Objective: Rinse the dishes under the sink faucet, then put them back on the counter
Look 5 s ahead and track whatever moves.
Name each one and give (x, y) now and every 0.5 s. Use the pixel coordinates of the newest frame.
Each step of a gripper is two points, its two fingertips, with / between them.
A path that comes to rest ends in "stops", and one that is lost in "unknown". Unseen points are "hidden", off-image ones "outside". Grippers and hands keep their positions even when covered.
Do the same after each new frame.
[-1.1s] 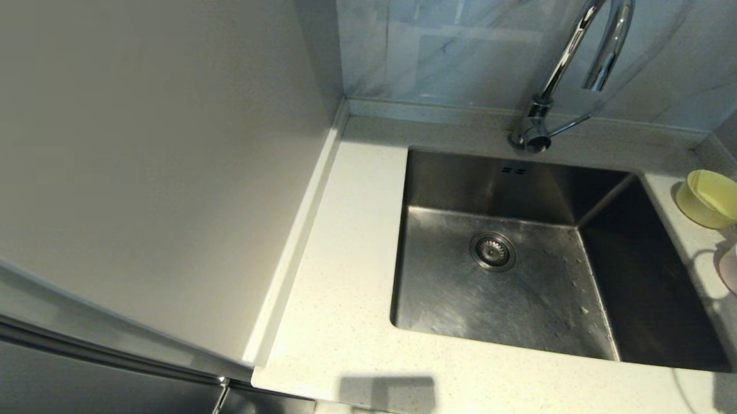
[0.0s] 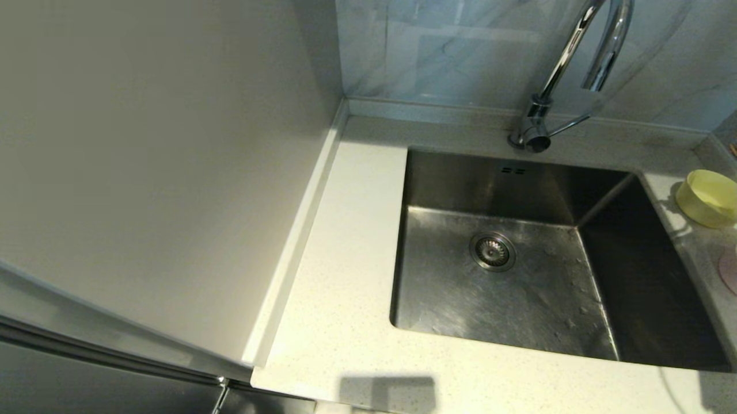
pair of brown wooden chopsticks: (735, 151) (731, 165) (728, 178) (727, 183) (726, 186) (724, 189) (721, 193) (718, 197) stops
robot's right gripper: outside outside outside outside outside outside (735, 229)/outside (731, 231)/outside (731, 228)/outside (724, 222)/outside outside

